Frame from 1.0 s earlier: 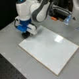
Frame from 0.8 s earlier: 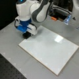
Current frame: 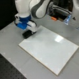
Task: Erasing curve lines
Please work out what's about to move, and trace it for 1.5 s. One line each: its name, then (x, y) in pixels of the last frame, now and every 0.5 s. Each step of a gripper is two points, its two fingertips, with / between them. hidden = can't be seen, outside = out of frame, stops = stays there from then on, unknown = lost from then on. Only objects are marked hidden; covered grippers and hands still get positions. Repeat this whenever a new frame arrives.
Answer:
gripper: (25, 29)/(32, 33) (27, 26)/(34, 30) (32, 25)/(39, 29) (40, 26)/(48, 30)

